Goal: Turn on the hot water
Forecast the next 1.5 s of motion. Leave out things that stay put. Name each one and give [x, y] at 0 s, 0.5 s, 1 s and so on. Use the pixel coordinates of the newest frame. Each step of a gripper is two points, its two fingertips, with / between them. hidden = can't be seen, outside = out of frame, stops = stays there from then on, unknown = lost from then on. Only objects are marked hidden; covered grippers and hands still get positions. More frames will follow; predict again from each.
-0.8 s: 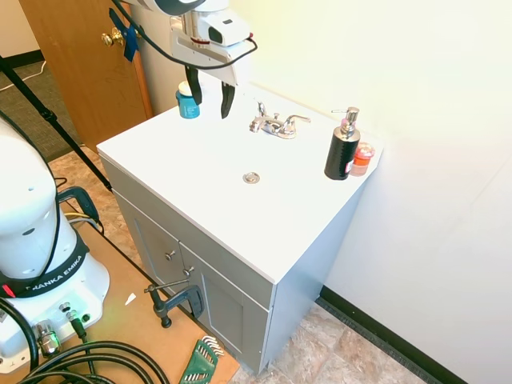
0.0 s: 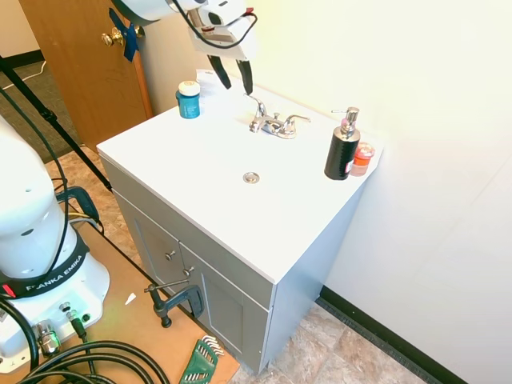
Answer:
gripper: [247, 91]/[227, 85] [265, 88]/[246, 85] [265, 96]/[248, 93] [271, 114]/[254, 110]

